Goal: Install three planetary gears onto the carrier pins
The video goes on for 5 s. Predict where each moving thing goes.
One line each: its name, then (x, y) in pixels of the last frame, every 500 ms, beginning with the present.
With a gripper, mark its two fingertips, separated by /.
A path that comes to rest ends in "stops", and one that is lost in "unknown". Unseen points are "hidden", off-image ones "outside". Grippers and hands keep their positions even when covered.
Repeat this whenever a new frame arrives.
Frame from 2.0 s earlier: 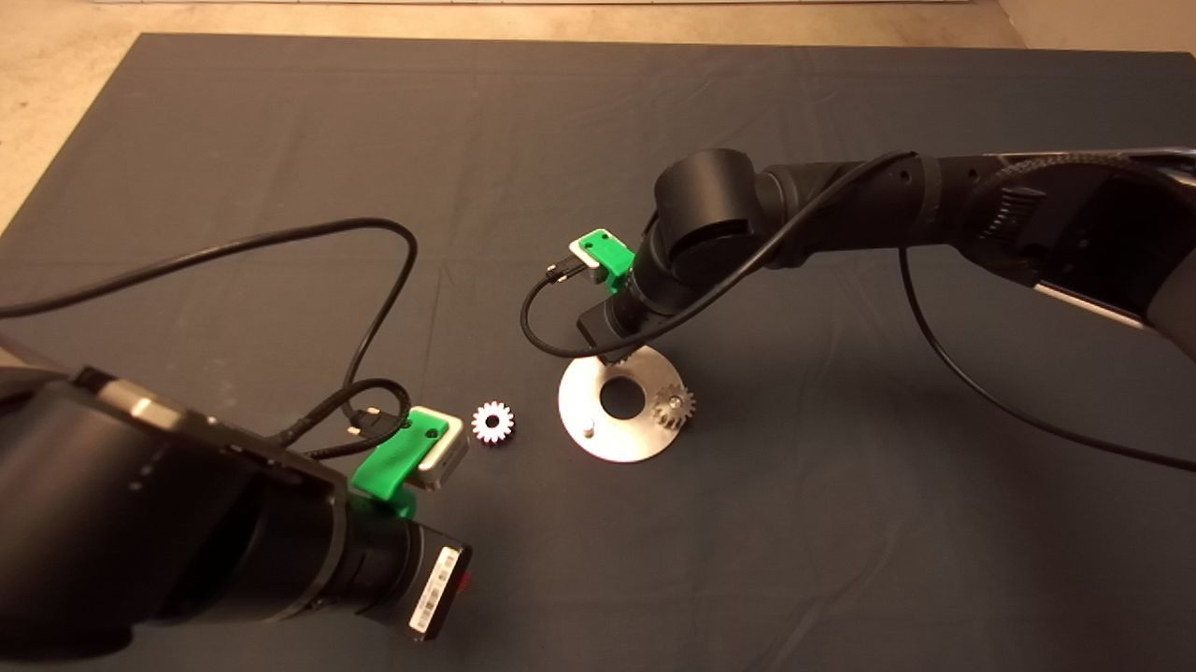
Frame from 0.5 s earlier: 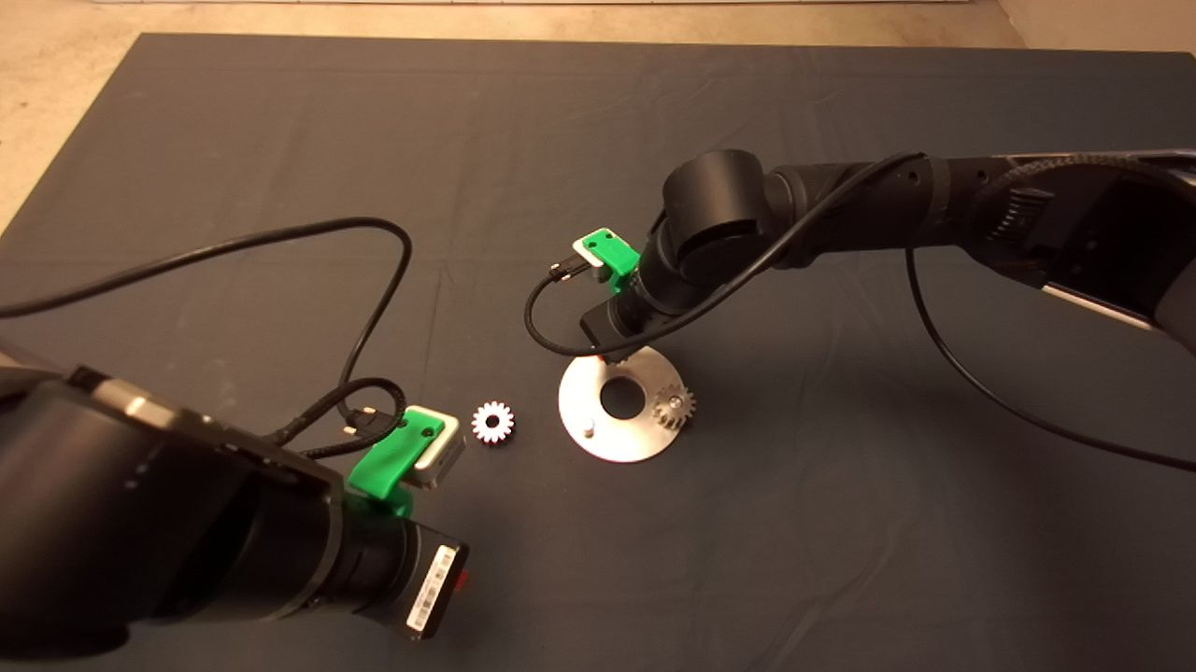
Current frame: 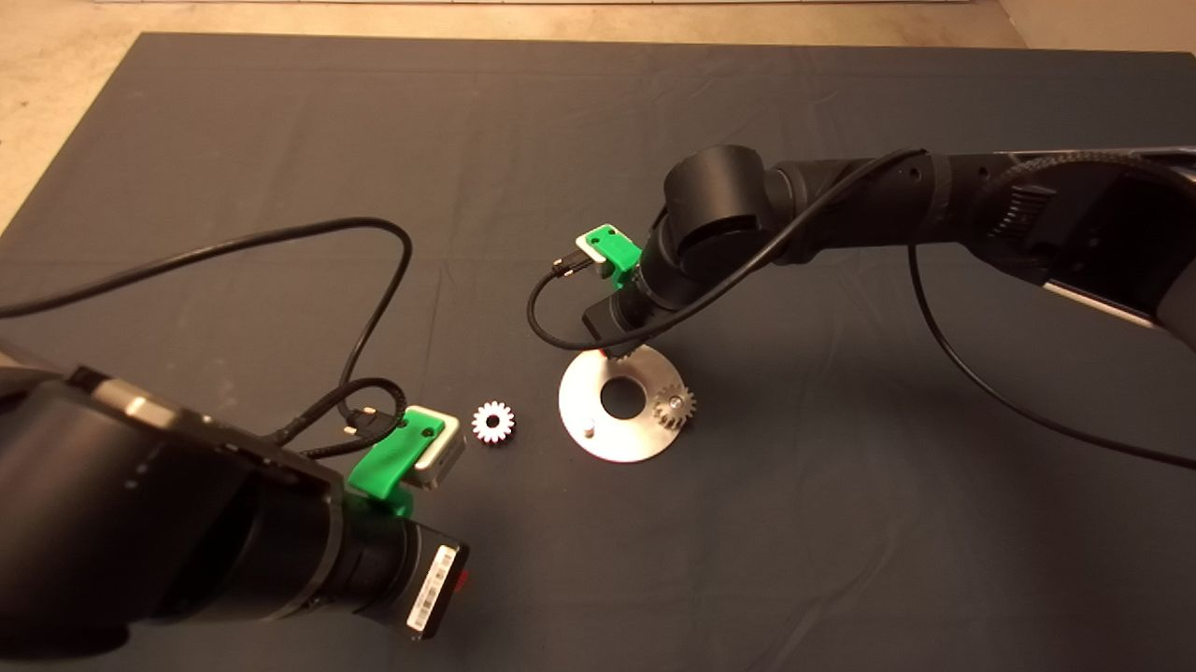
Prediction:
robot's right gripper: (612, 343)/(634, 330) (607, 343)/(629, 330) (600, 342)/(623, 329) (601, 342)/(623, 329) (601, 342)/(623, 329) (604, 350)/(626, 336) (605, 354)/(628, 340) (606, 354)/(628, 340) (610, 353)/(637, 337) (604, 358)/(643, 334) (619, 277)/(673, 249)

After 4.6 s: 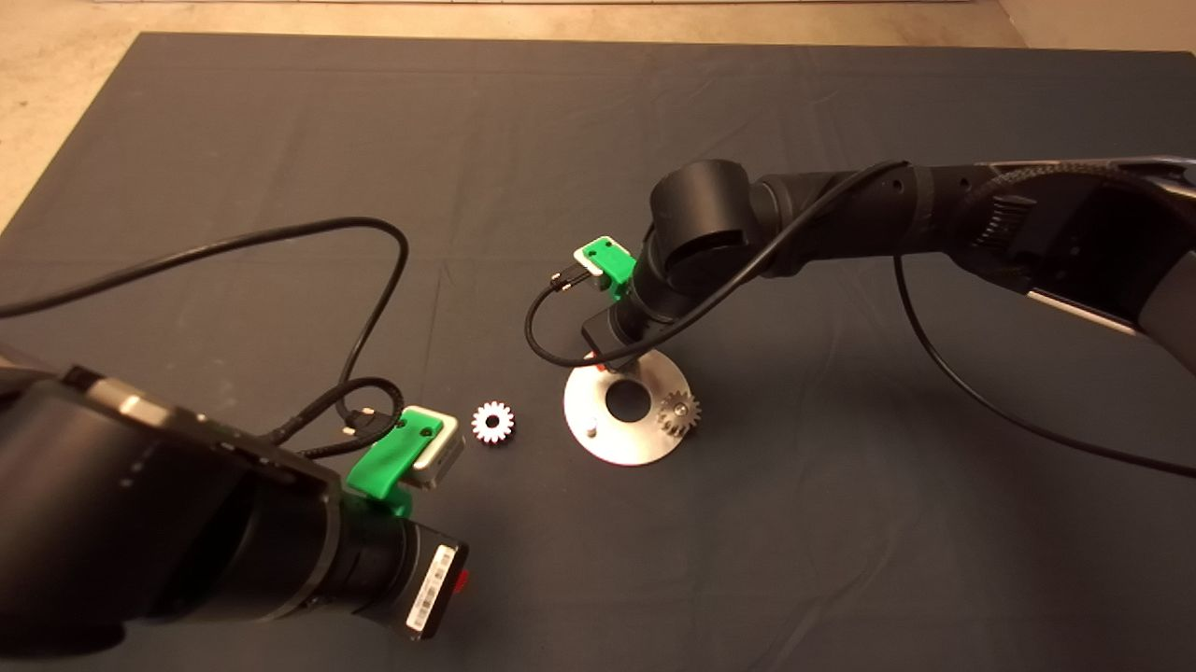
robot's left gripper: (413, 565)/(452, 579) (409, 564)/(448, 578) (412, 562)/(450, 578) (416, 550)/(450, 574) (433, 452)/(461, 474) (455, 449)/(481, 470) (466, 447)/(495, 470) (465, 435)/(497, 463) (459, 419)/(496, 451) (471, 420)/(508, 451) (467, 414)/(503, 444)
robot's right gripper: (602, 360)/(643, 336) (656, 267)/(713, 240) (872, 452)/(933, 427) (920, 471)/(986, 456) (911, 472)/(975, 457) stops

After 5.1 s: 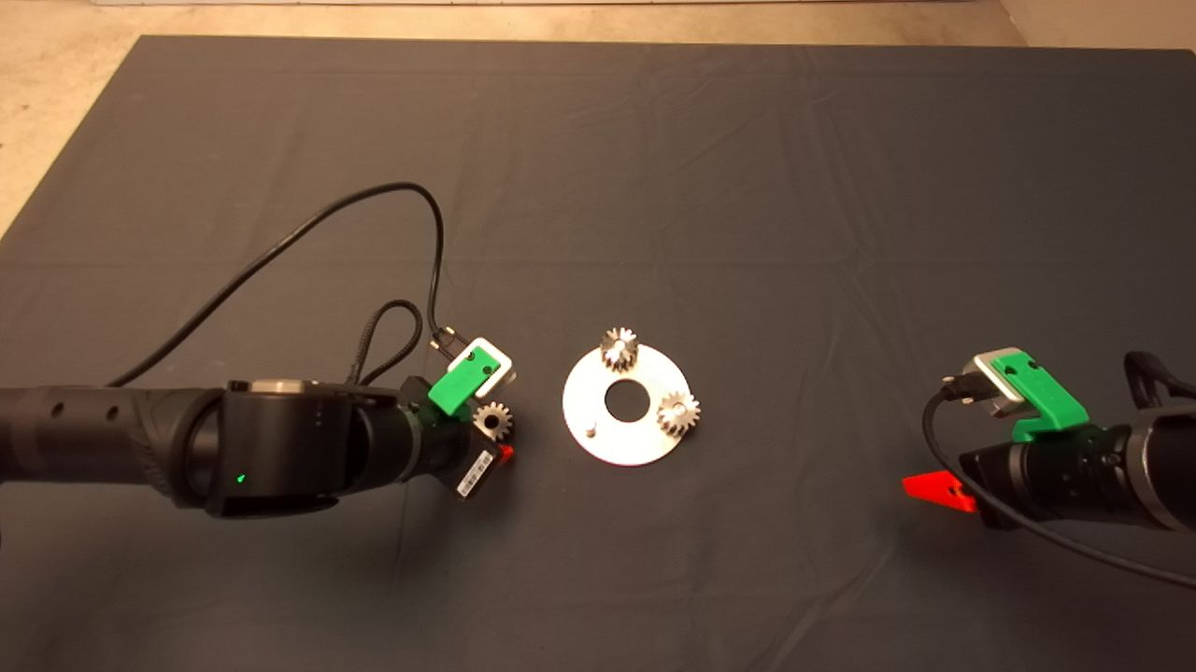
small silver gear: (493, 422) (493, 422) (493, 422) (493, 422) (493, 422) (493, 422) (494, 421) (501, 430) (519, 440) (541, 451) (600, 435)
robot's left gripper: (467, 417)/(503, 447) (465, 423)/(500, 453) (466, 419)/(501, 448) (474, 421)/(503, 445) (477, 423)/(499, 441) (479, 422)/(499, 438) (483, 422)/(499, 436) (484, 426)/(498, 438) (494, 460)/(507, 473) (526, 452)/(539, 467) (588, 433)/(600, 448)

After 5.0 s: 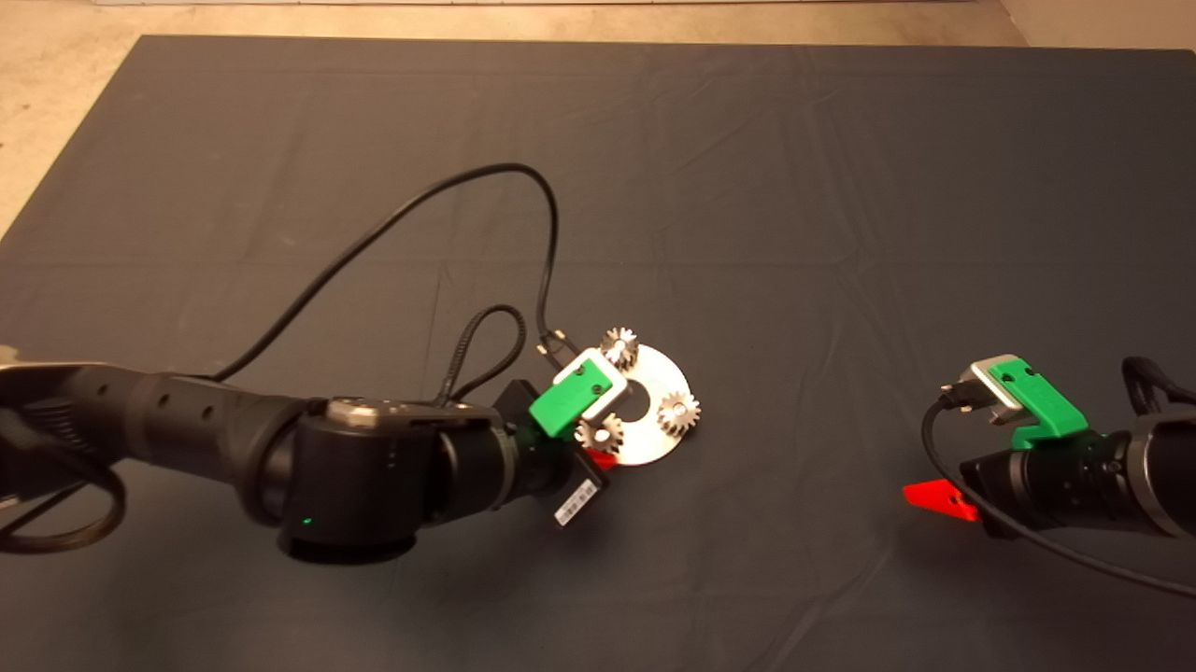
small silver gear: (600, 435) (600, 424) (600, 423) (602, 417) (601, 423) (598, 427) (588, 426) (591, 418) (596, 409) (589, 416) (585, 420)
robot's right gripper: (913, 488)/(976, 471) (946, 489)/(1012, 473) (940, 489)/(1004, 473) stops

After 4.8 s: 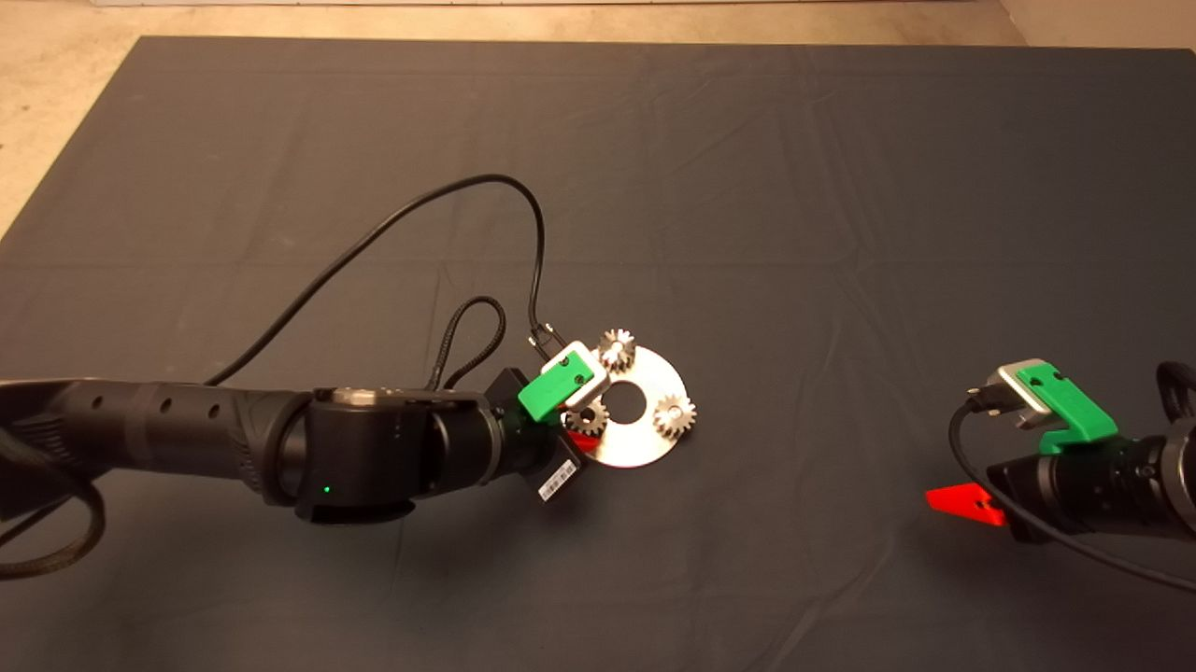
robot's left gripper: (572, 420)/(583, 433) (571, 420)/(582, 433) (571, 420)/(581, 433) (568, 421)/(580, 436) (568, 424)/(582, 442) (569, 425)/(585, 445) (569, 427)/(585, 447) (567, 428)/(583, 448) (556, 436)/(572, 456) stops

